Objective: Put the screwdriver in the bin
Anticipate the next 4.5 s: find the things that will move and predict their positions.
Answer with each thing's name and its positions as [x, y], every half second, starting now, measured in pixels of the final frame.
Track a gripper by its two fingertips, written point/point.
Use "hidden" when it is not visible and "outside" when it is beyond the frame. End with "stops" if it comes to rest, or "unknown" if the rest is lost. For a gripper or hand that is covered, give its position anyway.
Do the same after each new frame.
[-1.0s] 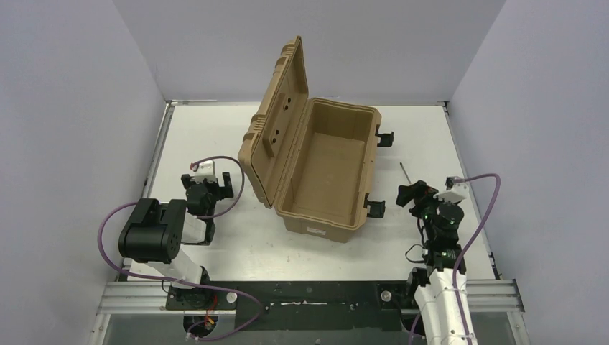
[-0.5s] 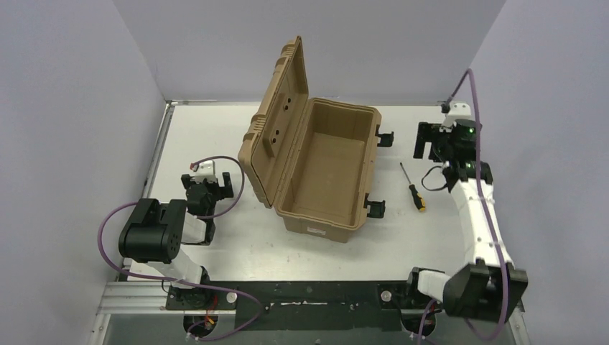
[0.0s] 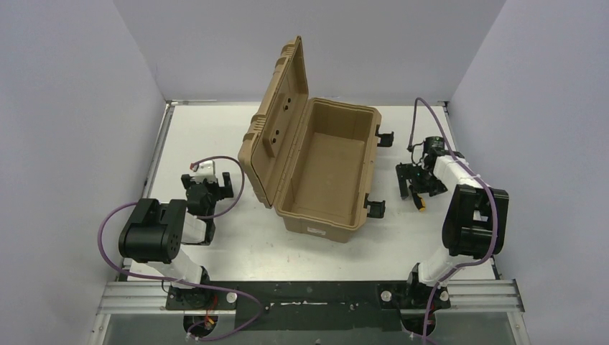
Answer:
black and yellow screwdriver: [412, 187] [412, 187] [430, 133] [359, 139] [332, 168] [328, 180] stops
right gripper: [403, 196]/[432, 193] [410, 197]/[420, 196] [423, 145]/[432, 146] [353, 152]/[362, 154] [325, 182]/[335, 183] [319, 185]/[338, 187] [333, 170]/[362, 174] [385, 160]/[410, 165] [395, 194]/[420, 198] [393, 196]/[418, 200]

